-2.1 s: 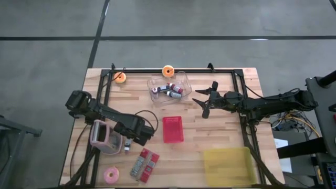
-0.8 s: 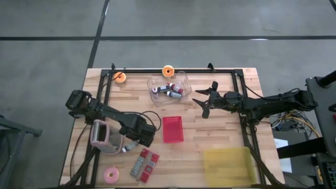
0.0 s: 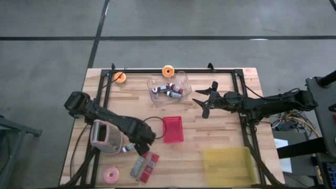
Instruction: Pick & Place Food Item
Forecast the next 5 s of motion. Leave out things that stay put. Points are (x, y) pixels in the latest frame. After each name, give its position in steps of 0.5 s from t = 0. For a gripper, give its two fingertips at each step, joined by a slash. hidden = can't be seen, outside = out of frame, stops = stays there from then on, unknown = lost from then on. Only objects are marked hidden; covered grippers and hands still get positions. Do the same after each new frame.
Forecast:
robot's left gripper: (135, 139)/(139, 145) (135, 140)/(138, 147) (134, 142)/(137, 148) (134, 142)/(137, 148) (134, 143)/(137, 148) (134, 143)/(137, 148) (137, 138)/(140, 143) (153, 116)/(156, 121) (161, 99)/(164, 104) (165, 96)/(167, 101) (168, 92)/(170, 97)

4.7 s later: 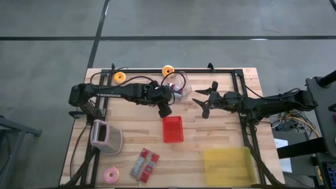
robot's left gripper: (165, 95)/(168, 101) (168, 89)/(170, 94) (171, 83)/(173, 88) (170, 78)/(172, 83) (172, 75)/(174, 80) (170, 77)/(172, 81) (170, 77)/(172, 81) (170, 77)/(172, 82) (170, 77)/(172, 82) (175, 78)/(176, 84) (163, 94)/(164, 102)

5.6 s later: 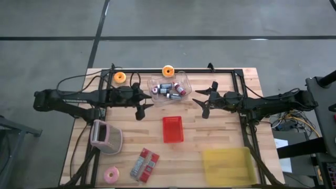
robot's left gripper: (152, 98)/(154, 105) (151, 97)/(153, 104) (145, 96)/(146, 104) (148, 104)/(147, 112) (150, 112)/(149, 119) (147, 133)/(144, 140) (146, 140)/(143, 148) (147, 146)/(144, 153) (147, 146)/(144, 154) (145, 147)/(144, 154) (136, 161)/(135, 167)
robot's right gripper: (192, 99)/(195, 92) (192, 99)/(195, 92) (192, 99)/(195, 92) (192, 99)/(195, 92) (192, 99)/(195, 92) (192, 99)/(195, 92) (192, 98)/(194, 92) (189, 101)/(192, 96) (188, 107)/(189, 102) (187, 125)/(186, 118) (178, 140)/(177, 134)

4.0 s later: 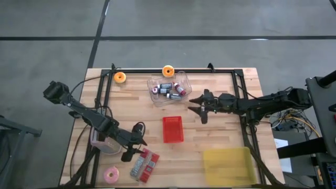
red and clear compartment box: (145, 165) (145, 165) (145, 165) (145, 165) (147, 165) (156, 160) (160, 157) (161, 157) stops
robot's left gripper: (147, 146)/(144, 154) (145, 147)/(144, 154) (136, 161)/(135, 167) (139, 168)/(138, 174) (141, 168)/(141, 174) (151, 161)/(151, 167) (156, 159)/(155, 165) (158, 156)/(158, 163) (154, 165)/(153, 171) stops
robot's right gripper: (188, 107)/(189, 102) (187, 125)/(186, 118) (178, 140)/(177, 134) (173, 148)/(173, 142) (174, 149)/(173, 142) (177, 155)/(177, 149) (178, 158)/(180, 154) (177, 158)/(181, 155) (177, 157)/(180, 154) stops

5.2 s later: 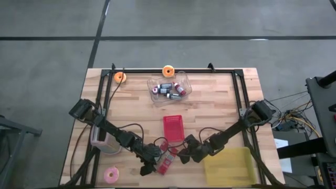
robot's right gripper: (177, 155)/(181, 152) (175, 154)/(179, 151) (174, 155)/(178, 152) (175, 157)/(179, 154) (174, 158)/(178, 156) (168, 160)/(171, 156) (167, 160)/(171, 157) stops

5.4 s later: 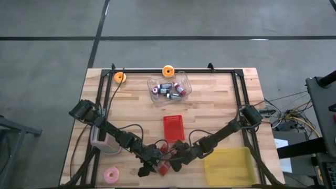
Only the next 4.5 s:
red and clear compartment box: (163, 159) (163, 159) (163, 159) (163, 159) (163, 159) (163, 159) (163, 160) (162, 161) (172, 154) (189, 143)
robot's left gripper: (157, 165)/(155, 172) (156, 167)/(154, 173) (154, 158)/(151, 165) (148, 132)/(147, 141) (148, 109)/(149, 117) (151, 104)/(150, 112) stops
robot's right gripper: (169, 159)/(169, 158) (169, 159)/(169, 158) (169, 159)/(169, 158) (169, 159)/(169, 158) (169, 159)/(169, 158) (169, 159)/(169, 158) (169, 158)/(169, 158) (168, 161)/(168, 160) (178, 155)/(178, 155) (196, 145)/(197, 144)

